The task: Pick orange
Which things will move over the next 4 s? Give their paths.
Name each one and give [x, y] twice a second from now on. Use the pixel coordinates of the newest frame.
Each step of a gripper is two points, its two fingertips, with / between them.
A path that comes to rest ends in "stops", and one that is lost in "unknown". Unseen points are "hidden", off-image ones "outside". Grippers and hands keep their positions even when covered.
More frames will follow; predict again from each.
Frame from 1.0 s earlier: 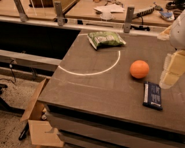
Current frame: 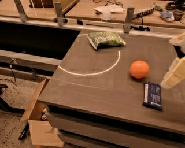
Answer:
orange: [139, 69] [139, 69] [139, 69] [139, 69] [139, 69] [139, 69] [139, 69] [139, 68] [137, 64]
robot gripper: [163, 86]/[171, 41] [160, 79]/[174, 42] [155, 77]/[169, 46] [153, 77]/[168, 46] [148, 79]/[162, 49] [143, 82]/[156, 53] [138, 84]/[150, 57] [133, 79]/[140, 61] [131, 71]/[139, 58]

